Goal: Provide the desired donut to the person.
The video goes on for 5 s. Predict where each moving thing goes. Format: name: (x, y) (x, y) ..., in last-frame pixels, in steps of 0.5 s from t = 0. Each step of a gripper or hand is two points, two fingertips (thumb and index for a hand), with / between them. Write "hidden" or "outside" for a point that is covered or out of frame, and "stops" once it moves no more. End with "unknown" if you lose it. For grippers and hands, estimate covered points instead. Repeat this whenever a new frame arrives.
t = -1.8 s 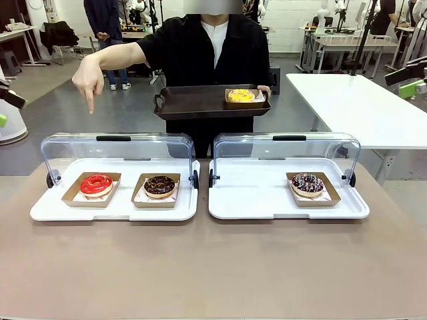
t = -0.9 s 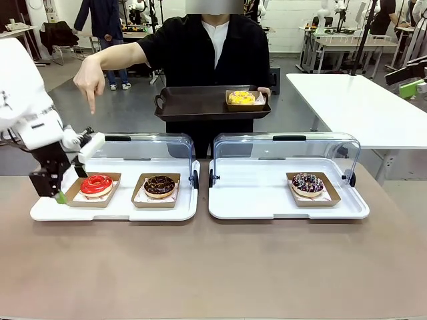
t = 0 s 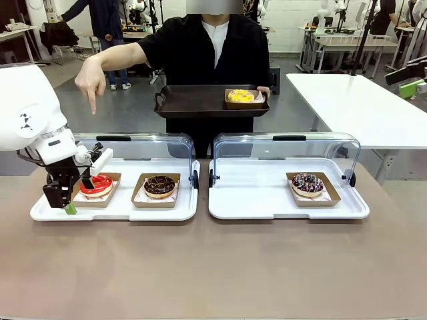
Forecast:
red glazed donut in paper box: (93, 189) (93, 189) (93, 189) (93, 189) (93, 189) (93, 189) (93, 189) (92, 189) (92, 189) (73, 181) (51, 145)
robot's left gripper: (73, 213)/(90, 191) (70, 215)/(87, 193) (68, 209)/(83, 189) (66, 206)/(80, 186) (63, 206)/(77, 186) (60, 211)/(74, 191) (67, 208)/(71, 203) (68, 207)/(69, 205) (68, 205)/(68, 205) (45, 191)/(46, 191) (6, 153)/(7, 153)

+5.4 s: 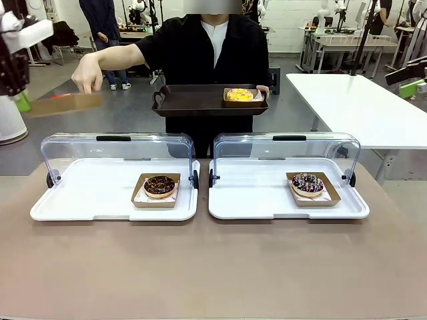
red glazed donut in paper box: (65, 105) (89, 91) (89, 91) (93, 84) (98, 77) (115, 60) (143, 62) (160, 73) (164, 76) (165, 80) (168, 95)
black serving tray with handles: (209, 100) (209, 101) (207, 104) (204, 110) (200, 117) stops
yellow sprinkled donut in paper box: (242, 97) (242, 99) (240, 101) (240, 109) (241, 116) stops
hand on the left: (97, 91)/(89, 109) (125, 87)/(115, 89) (154, 94)/(157, 99) (150, 97)/(148, 102) (146, 100)/(140, 105) (143, 102)/(136, 106) stops
hand on the right: (257, 87)/(267, 96) (257, 88)/(267, 97) (255, 91)/(264, 99) (256, 95)/(265, 102) (257, 98)/(266, 105) (256, 99)/(265, 105) stops
robot's left gripper: (27, 111)/(28, 111) (57, 96)/(57, 96) (58, 96)/(58, 96) (58, 96)/(58, 96) (65, 91)/(65, 91) (79, 49)/(79, 49) (116, 61)/(116, 61) (135, 74)/(136, 74) (136, 75)/(136, 75) (141, 80)/(141, 80) (146, 98)/(146, 98)

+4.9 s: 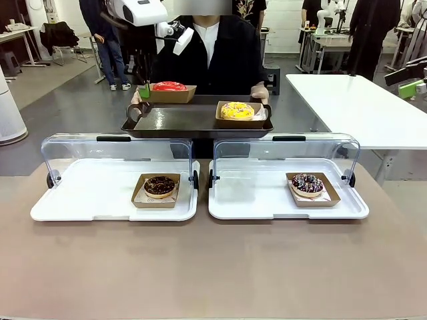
red glazed donut in paper box: (168, 93) (167, 107) (169, 111) (169, 112) (169, 113) (169, 115) (167, 115) (166, 115) (168, 115) (175, 110) (199, 102)
black serving tray with handles: (198, 117) (198, 116) (198, 116) (197, 116) (196, 116) (197, 117) (195, 117) (193, 117) (195, 117) (202, 112) (223, 105)
yellow sprinkled donut in paper box: (240, 115) (240, 114) (240, 113) (239, 113) (239, 113) (238, 114) (236, 114) (235, 115) (237, 114) (241, 110) (258, 101)
hand on the left: (141, 101)/(135, 105) (141, 100)/(135, 105) (141, 100)/(135, 105) (141, 100)/(134, 105) (140, 100)/(134, 105) (140, 100)/(133, 105) (139, 100)/(132, 105) (138, 100)/(131, 105) (139, 100)/(131, 105) (146, 97)/(139, 102) (170, 94)/(166, 101)
hand on the right: (254, 97)/(265, 103) (254, 96)/(264, 103) (253, 95)/(264, 102) (252, 95)/(263, 102) (251, 94)/(262, 102) (249, 94)/(262, 102) (247, 94)/(259, 102) (246, 95)/(258, 103) (246, 95)/(258, 102) (250, 93)/(261, 100) (263, 89)/(272, 94)
robot's left gripper: (146, 95)/(146, 95) (147, 109)/(147, 109) (148, 115)/(148, 115) (147, 120)/(155, 107) (148, 118)/(155, 105) (146, 118)/(155, 105) (120, 107)/(130, 94) (69, 115)/(83, 99) (64, 124)/(77, 107) (64, 123)/(78, 106) (55, 122)/(73, 108)

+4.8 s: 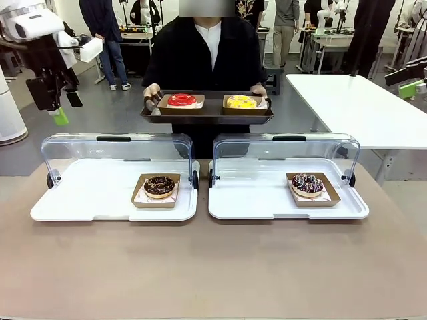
red glazed donut in paper box: (181, 104) (226, 100) (283, 103) (326, 105) (351, 110) (363, 115) (366, 118) stops
black serving tray with handles: (207, 107) (248, 101) (294, 101) (321, 102) (344, 107) (353, 111) (355, 114) stops
yellow sprinkled donut in paper box: (244, 105) (278, 96) (314, 93) (328, 91) (340, 97) (347, 101) (349, 104) stops
hand on the left: (154, 93)/(148, 99) (195, 96)/(192, 105) (248, 104)/(252, 111) (298, 111)/(306, 117) (335, 120)/(337, 126) (353, 124)/(353, 131) stops
hand on the right: (254, 91)/(264, 97) (276, 85)/(283, 89) (291, 83)/(298, 85) (296, 85)/(305, 87) (308, 92)/(316, 94) (317, 97)/(324, 97) (321, 100)/(327, 99) stops
robot's left gripper: (64, 124)/(79, 108) (25, 118)/(50, 108) (9, 113)/(31, 106) outside/(16, 100) outside/(15, 96) stops

